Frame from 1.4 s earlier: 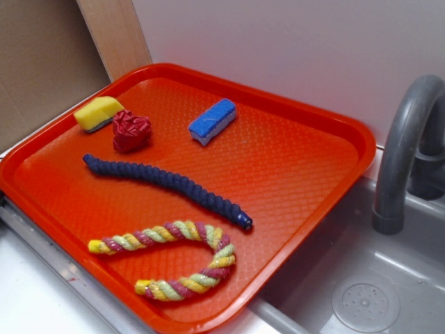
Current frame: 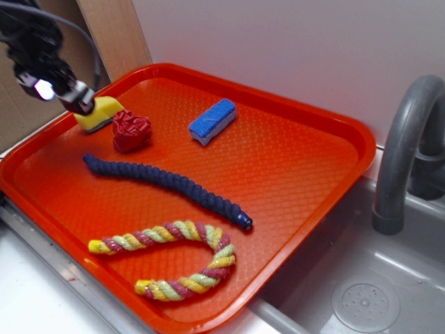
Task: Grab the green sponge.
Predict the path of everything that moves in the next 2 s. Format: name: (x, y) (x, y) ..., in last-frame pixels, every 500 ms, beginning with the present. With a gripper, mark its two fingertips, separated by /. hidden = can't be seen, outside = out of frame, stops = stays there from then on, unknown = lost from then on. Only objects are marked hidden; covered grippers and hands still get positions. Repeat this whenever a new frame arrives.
yellow and green sponge: (99, 114) (108, 112) (102, 104) (75, 86) (48, 68)
red crumpled paper ball: (131, 131) (139, 135) (143, 138) stops
robot's right gripper: (48, 93)/(81, 104) (77, 110)/(109, 124) (98, 108)/(122, 119) (82, 109)/(100, 117) (37, 61)/(51, 67)

